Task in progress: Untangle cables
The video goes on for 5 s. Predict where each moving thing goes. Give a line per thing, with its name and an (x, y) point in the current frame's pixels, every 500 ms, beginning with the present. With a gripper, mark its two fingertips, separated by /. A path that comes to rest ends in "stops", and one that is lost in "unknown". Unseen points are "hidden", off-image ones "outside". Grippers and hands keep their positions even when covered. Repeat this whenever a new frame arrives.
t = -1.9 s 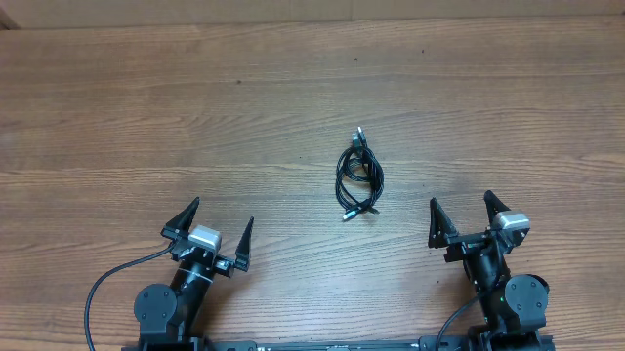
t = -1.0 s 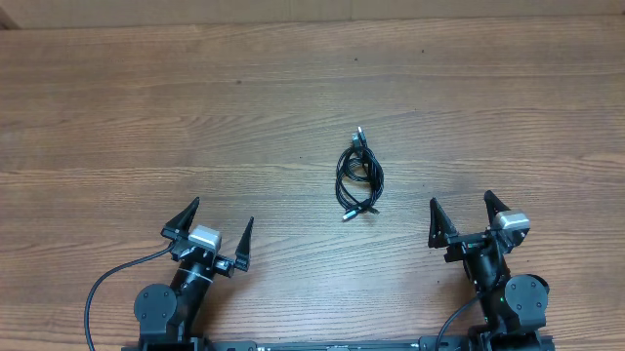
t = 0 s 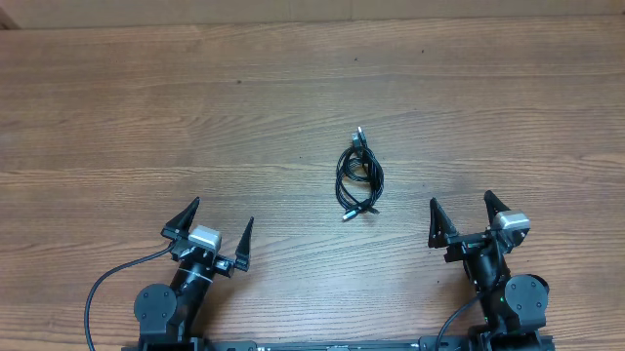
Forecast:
robot's left gripper: (200, 200)/(250, 219) (200, 200)/(250, 219) (200, 200)/(250, 219) (200, 200)/(250, 219) (200, 200)/(250, 219) (201, 200)/(251, 219) (201, 201)/(251, 218) (202, 202)/(251, 218) (195, 208)/(246, 224) (188, 209)/(242, 227) (203, 173)/(253, 190)

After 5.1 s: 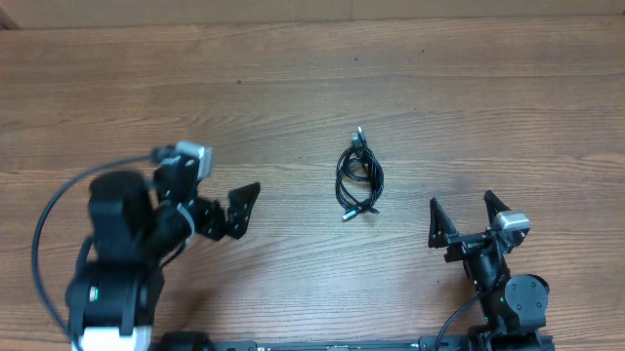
black cable bundle: (359, 176) (359, 176) (359, 176) (359, 176) (359, 176) (359, 176) (359, 176) (359, 176) (359, 176) (357, 175) (348, 166)
robot's left gripper: (212, 167)/(260, 185) (292, 151)/(332, 178) (324, 160)/(359, 185) (327, 159)/(361, 182) (317, 152)/(353, 175) (319, 154)/(354, 176) (327, 159)/(356, 178) (334, 160)/(354, 172) (342, 164)/(346, 166) (345, 165)/(345, 165) (346, 155)/(346, 155)

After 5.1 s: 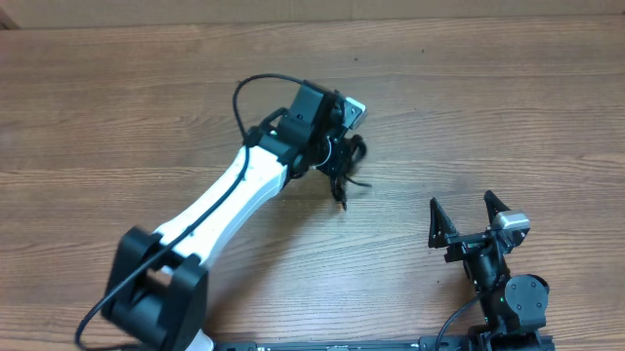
black cable bundle: (346, 165) (335, 161) (326, 158) (325, 160) (329, 167) (334, 173) (340, 168) (353, 187) (358, 177) (356, 144) (355, 111)
robot's left gripper: (347, 150)/(347, 150) (335, 133)/(347, 143) (304, 141)/(346, 163) (313, 168)/(331, 173) (326, 173)/(326, 173) (321, 185)/(321, 186) (319, 178)/(319, 178) (326, 202)/(326, 202) (349, 188)/(349, 188) (363, 151)/(363, 151) (331, 132)/(331, 132)
robot's right gripper: (435, 201)/(484, 193) (435, 201)/(484, 193) (435, 201)/(484, 193) (435, 201)/(484, 193) (435, 201)/(484, 193) (435, 201)/(484, 193) (435, 201)/(484, 193) (428, 204)/(476, 192) (413, 215)/(453, 196) (414, 203)/(454, 186) (398, 236)/(418, 180)

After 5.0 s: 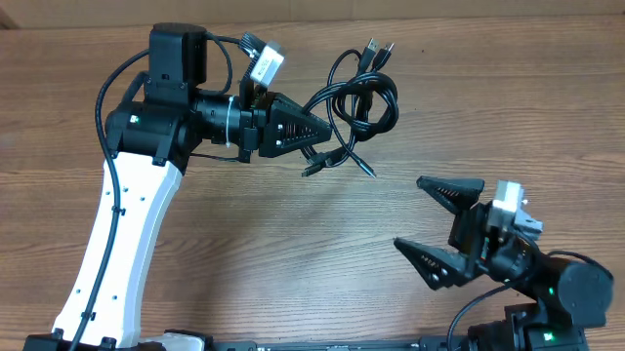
black cable bundle: (355, 111) (359, 92) (361, 82) (364, 74) (369, 65) (333, 70) (311, 113) (299, 136) (301, 147) (309, 157) (315, 163)
robot's left gripper: (331, 132)/(331, 132) (334, 111)/(334, 111) (334, 105)/(334, 105) (340, 102)/(340, 102) (351, 85)/(352, 85) (326, 80)/(326, 80) (308, 102)/(308, 101) (295, 124)/(295, 124) (305, 140)/(305, 140) (307, 142)/(307, 141) (315, 147)/(315, 146)
robot's right gripper: (398, 236)/(418, 180) (399, 156)/(401, 149) (395, 131)/(381, 131) (396, 128)/(380, 132) (398, 130)/(381, 132) (388, 137)/(377, 137) (371, 173)/(369, 150) (363, 161)/(368, 152) (330, 191)/(334, 163) (329, 179)/(334, 163) (331, 170)/(333, 164)

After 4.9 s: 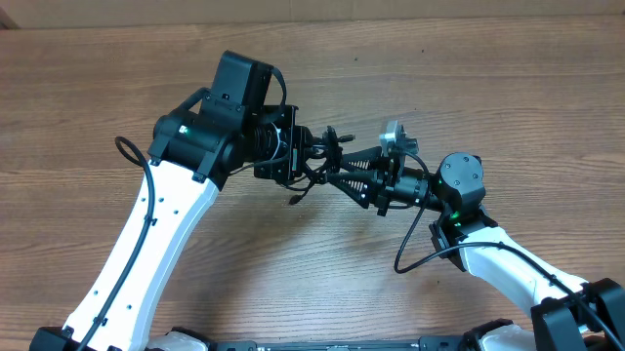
black cable bundle: (315, 163) (313, 164) (308, 163) (293, 154) (306, 162) (312, 168) (304, 162) (294, 149) (306, 170) (315, 172) (313, 170)
robot's left gripper: (315, 147)/(315, 147) (314, 146)/(314, 146) (302, 139)/(302, 138) (290, 135)/(290, 135) (311, 149)/(311, 149) (312, 149)/(312, 149) (310, 139)/(310, 138) (288, 130)/(287, 129) (309, 149)/(309, 149) (317, 152)/(317, 152) (316, 144)/(316, 143)
robot's right gripper: (330, 175)/(334, 162) (332, 167)/(332, 167) (332, 169)/(332, 169) (329, 177)/(335, 162) (330, 173)/(334, 164) (331, 171)/(331, 171) (328, 193)/(328, 193) (328, 203)/(328, 200) (325, 199)/(333, 162) (330, 179)/(330, 178) (329, 182)/(329, 182)

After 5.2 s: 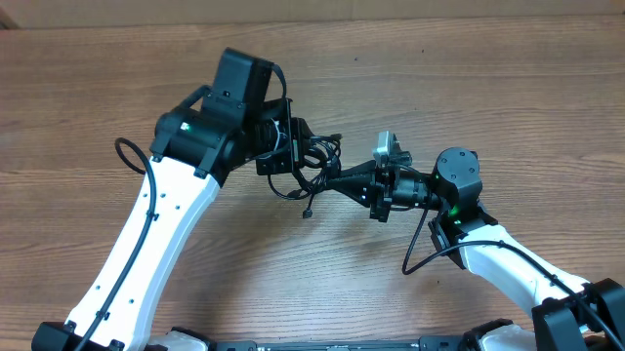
black cable bundle: (312, 170) (297, 169) (292, 161) (287, 154) (299, 137) (327, 115) (323, 137) (323, 159) (330, 172) (335, 174) (332, 176)
robot's left gripper: (309, 138)/(309, 138) (287, 129)/(287, 129) (285, 133)/(285, 132) (285, 133)/(285, 132) (282, 125)/(282, 125) (317, 131)/(318, 131) (305, 145)/(306, 145) (313, 160)/(313, 161) (328, 174)/(328, 174) (325, 170)/(329, 176) (294, 151)/(328, 184)
robot's right gripper: (329, 181)/(329, 180) (328, 188)/(328, 186) (328, 179)/(343, 154) (340, 159)/(360, 145) (352, 156)/(367, 146) (351, 159)/(364, 147) (351, 160)/(364, 148) (351, 160)/(364, 148) (352, 159)/(363, 148) (356, 154)/(356, 154) (355, 156)/(355, 156)

